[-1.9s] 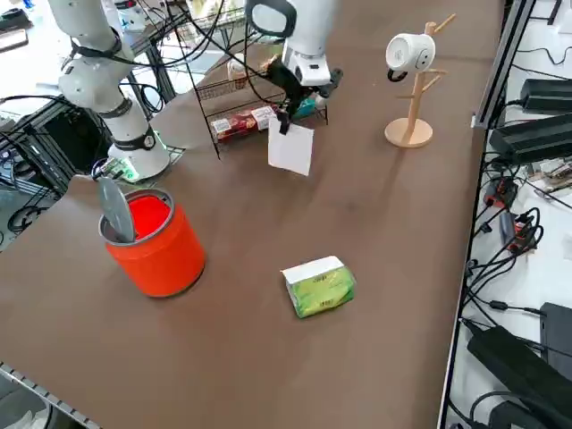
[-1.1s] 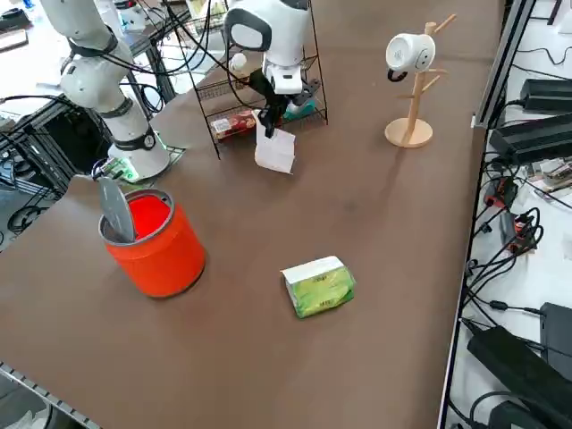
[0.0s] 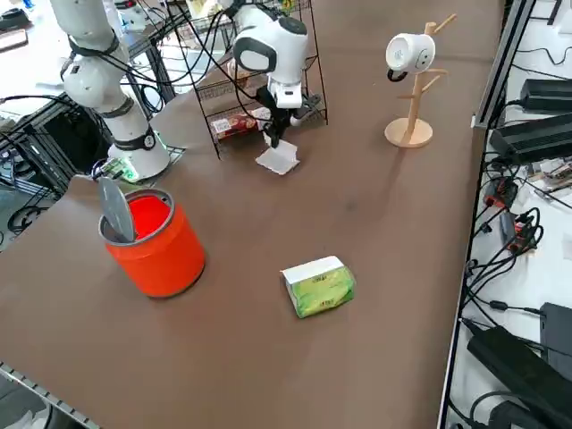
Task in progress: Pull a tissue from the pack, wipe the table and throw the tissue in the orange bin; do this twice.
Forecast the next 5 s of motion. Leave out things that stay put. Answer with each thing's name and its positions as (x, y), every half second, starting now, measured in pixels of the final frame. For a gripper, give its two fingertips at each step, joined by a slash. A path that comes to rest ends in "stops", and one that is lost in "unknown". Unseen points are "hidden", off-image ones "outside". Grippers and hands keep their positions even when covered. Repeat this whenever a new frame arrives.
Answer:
white tissue: (278, 155) (277, 157) (276, 159) (275, 160) (275, 161) (275, 161) (277, 161) (277, 161) (276, 161) (274, 158) (257, 151)
gripper: (276, 145)/(277, 145) (276, 144)/(276, 144) (268, 149)/(268, 148) (266, 156)/(267, 156) (267, 160)/(268, 160) (272, 161)/(272, 160) (284, 160)/(284, 159) (279, 158)/(279, 158) (267, 158)/(268, 158) (262, 149)/(262, 149) (249, 130)/(249, 130)

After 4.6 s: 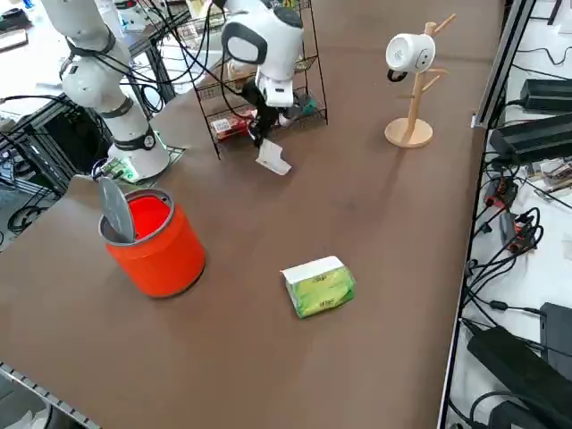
white tissue: (273, 157) (251, 149) (230, 140) (185, 147) (168, 157) (161, 169) (153, 181) (153, 186) (152, 190) (152, 195) hidden
gripper: (260, 144)/(260, 144) (246, 126)/(246, 125) (221, 127)/(221, 126) (178, 128)/(178, 128) (141, 127)/(142, 127) (130, 143)/(131, 143) (142, 168)/(143, 168) (141, 188)/(147, 184) (137, 189)/(157, 176) (116, 189)/(140, 175) (113, 193)/(137, 178)

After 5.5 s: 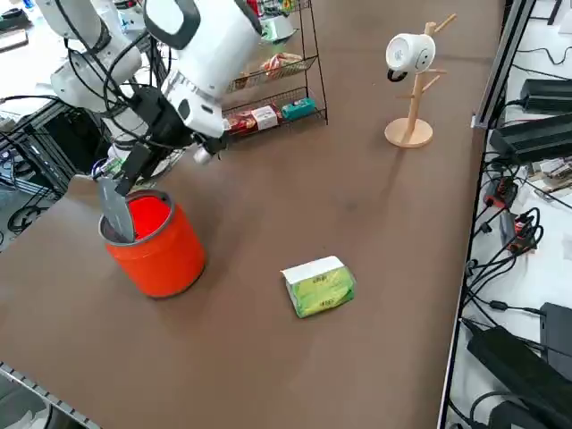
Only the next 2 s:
gripper: (121, 192)/(145, 176) (168, 164)/(191, 146) (218, 121)/(239, 98) (254, 70)/(274, 49) (260, 45)/(278, 26)

